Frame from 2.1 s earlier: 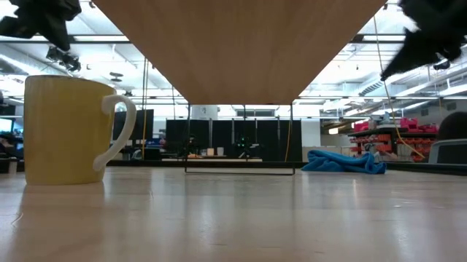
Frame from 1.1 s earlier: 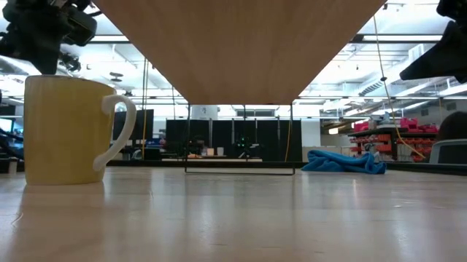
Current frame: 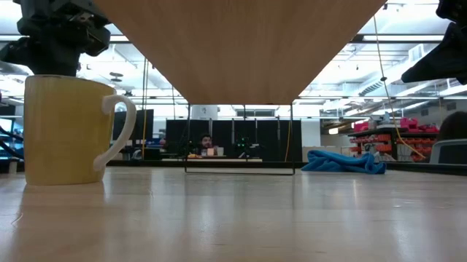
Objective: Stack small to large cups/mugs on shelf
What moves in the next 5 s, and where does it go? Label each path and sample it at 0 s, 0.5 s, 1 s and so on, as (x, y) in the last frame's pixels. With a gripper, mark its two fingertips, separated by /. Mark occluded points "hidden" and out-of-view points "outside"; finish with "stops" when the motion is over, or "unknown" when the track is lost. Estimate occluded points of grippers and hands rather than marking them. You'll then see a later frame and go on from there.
yellow mug with white handle: (74, 130) (74, 130) (74, 130) (77, 130) (78, 129) (79, 128) (86, 111) hidden hidden hidden hidden
robot's left gripper: (57, 94)/(67, 88) (54, 112)/(64, 108) (57, 111)/(60, 110) (60, 111)/(61, 110) (59, 112)/(65, 110) (61, 111)/(64, 110) (79, 96)/(80, 96) (96, 28)/(97, 27) outside outside (205, 5)/(206, 3)

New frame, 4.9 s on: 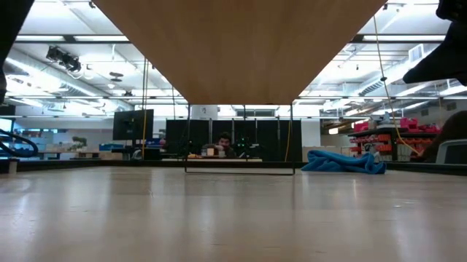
robot's left gripper: (203, 1)/outside (206, 8)/(207, 7) (204, 5)/(206, 4) outside (205, 10)/(207, 9) (201, 17)/(209, 12) (210, 6)/outside outside outside (158, 15)/(160, 15) (103, 65)/(105, 65)
robot's right gripper: (406, 81)/(406, 82) (407, 82)/(407, 83) (413, 88)/(413, 89) (414, 89)/(414, 90) (417, 90)/(417, 90) (419, 89)/(418, 90) (419, 89)/(418, 90) (422, 103)/(421, 104) (426, 107)/(425, 108) (417, 60)/(416, 61) (402, 33)/(402, 34)

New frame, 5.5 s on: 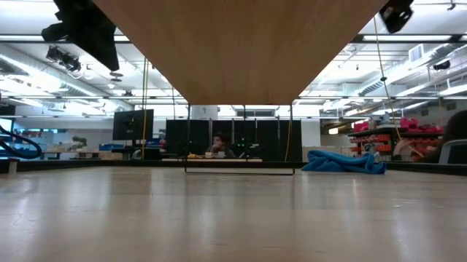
robot's left gripper: (114, 70)/(115, 69) (115, 69)/(117, 69) (115, 69)/(117, 69) (115, 70)/(116, 69) (115, 69)/(116, 69) (96, 73)/(97, 72) (5, 62)/(7, 62) outside outside outside outside
robot's right gripper: outside outside (320, 5)/(320, 5) (322, 11)/(322, 11) (323, 10)/(323, 10) (342, 24)/(341, 25) (372, 64)/(372, 65) (395, 88)/(395, 88) stops

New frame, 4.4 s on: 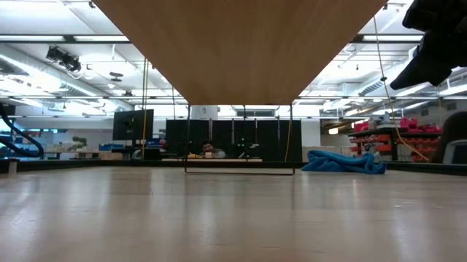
robot's right gripper: (394, 87)/(393, 87) (393, 87)/(393, 87) (395, 88)/(395, 88) (397, 88)/(397, 89) (398, 89)/(398, 89) (400, 89)/(399, 90) (401, 89)/(400, 90) stops

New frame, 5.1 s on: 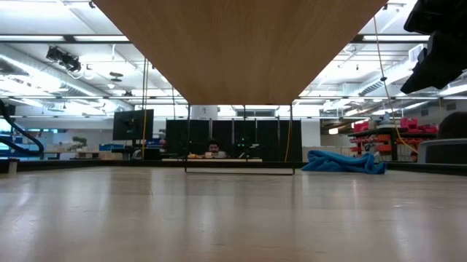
robot's left gripper: outside outside outside outside outside outside outside outside outside outside (186, 16)/(186, 16)
robot's right gripper: (405, 90)/(404, 91) (405, 90)/(405, 91) (405, 90)/(405, 91) (405, 90)/(405, 91) (405, 91)/(405, 91) (405, 91)/(405, 92) (405, 91)/(405, 92) (413, 90)/(412, 91) (413, 89)/(412, 89) (385, 81)/(385, 82) (361, 93)/(361, 93)

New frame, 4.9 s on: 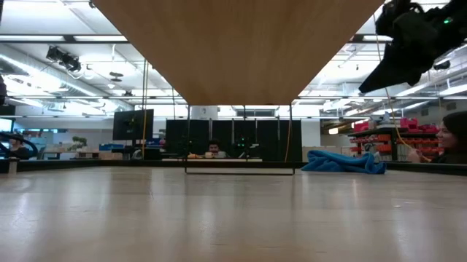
robot's left gripper: (185, 8)/(186, 8) (195, 31)/(196, 31) (205, 36)/(206, 35) (196, 43)/(196, 42) (195, 42)/(196, 41) (198, 42)/(201, 40) (199, 41)/(201, 38) (199, 41)/(202, 38) (201, 43)/(207, 36) (180, 31)/(187, 25) (128, 47)/(134, 47)
robot's right gripper: (362, 90)/(362, 90) (361, 94)/(361, 94) (361, 95)/(361, 95) (361, 98)/(361, 98) (361, 102)/(361, 102) (360, 101)/(360, 101) (360, 101)/(360, 101) (361, 102)/(361, 102) (361, 102)/(361, 102) (362, 102)/(362, 103) (368, 107)/(368, 107)

